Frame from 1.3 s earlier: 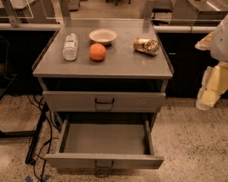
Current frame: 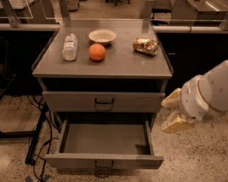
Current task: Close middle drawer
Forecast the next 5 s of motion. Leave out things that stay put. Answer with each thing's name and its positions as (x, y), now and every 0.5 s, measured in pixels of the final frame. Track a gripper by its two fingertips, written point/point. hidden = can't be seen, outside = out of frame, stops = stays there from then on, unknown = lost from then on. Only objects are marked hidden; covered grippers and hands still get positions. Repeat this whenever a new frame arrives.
robot gripper with yellow fingers: (162, 104)/(163, 129) (153, 124)/(153, 134) (148, 133)/(148, 138) (144, 140)/(144, 144) (138, 149)/(138, 153) (136, 152)/(136, 156) (132, 155)/(132, 160) (131, 161)/(131, 165) (131, 167)/(131, 170) (129, 169)/(129, 172) (128, 170)/(128, 173)

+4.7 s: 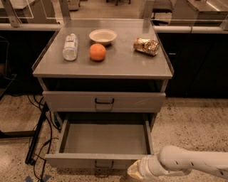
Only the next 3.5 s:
gray drawer with black handle: (105, 141) (105, 141) (105, 138) (106, 132) (106, 129) (106, 128) (106, 127) (106, 125)
robot gripper with yellow fingers: (128, 170)/(128, 173) (128, 170)/(128, 173) (129, 158)/(126, 177) (127, 146)/(121, 175) (118, 144)/(115, 158) (120, 139)/(119, 145) (121, 137)/(120, 140) (122, 133)/(119, 151)

